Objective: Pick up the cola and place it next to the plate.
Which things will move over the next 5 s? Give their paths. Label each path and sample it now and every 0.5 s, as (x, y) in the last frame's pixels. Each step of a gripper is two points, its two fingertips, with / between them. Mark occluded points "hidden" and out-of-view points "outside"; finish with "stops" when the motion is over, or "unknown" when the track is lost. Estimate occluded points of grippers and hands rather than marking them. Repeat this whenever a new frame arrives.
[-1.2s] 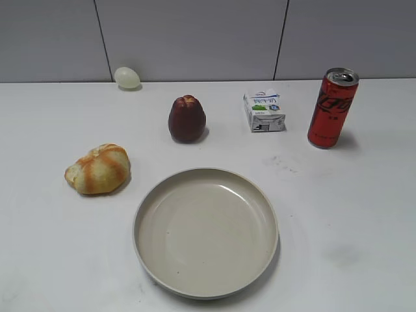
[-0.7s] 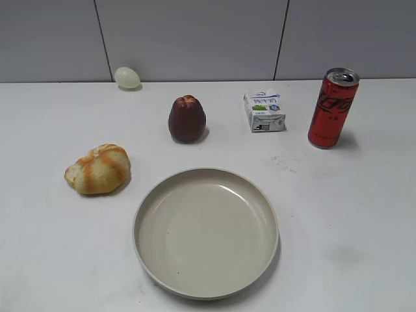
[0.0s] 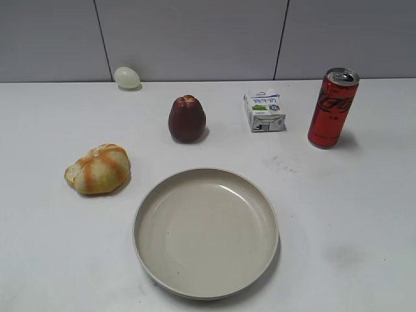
red cola can: (333, 108) (333, 108) (333, 108) (333, 108) (344, 84) (358, 63) (348, 110) (327, 185) (322, 188) (317, 192) (315, 193)
robot's right gripper: outside (379, 41)/outside (330, 60)/(368, 58) (319, 89)/(353, 86) (328, 72)/(358, 70) (362, 4)/(399, 5) (338, 86)/(380, 82) (306, 172)/(343, 164) (294, 184)/(336, 173) (318, 102)/(364, 97) (399, 104)/outside

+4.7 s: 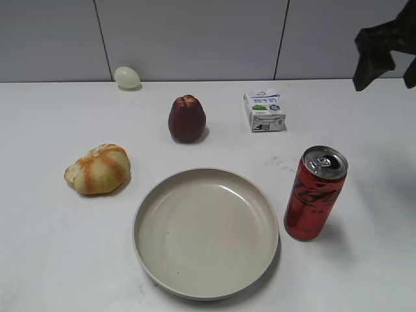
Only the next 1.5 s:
robot's right gripper: (360, 87)/(407, 85) (412, 117)/outside outside outside

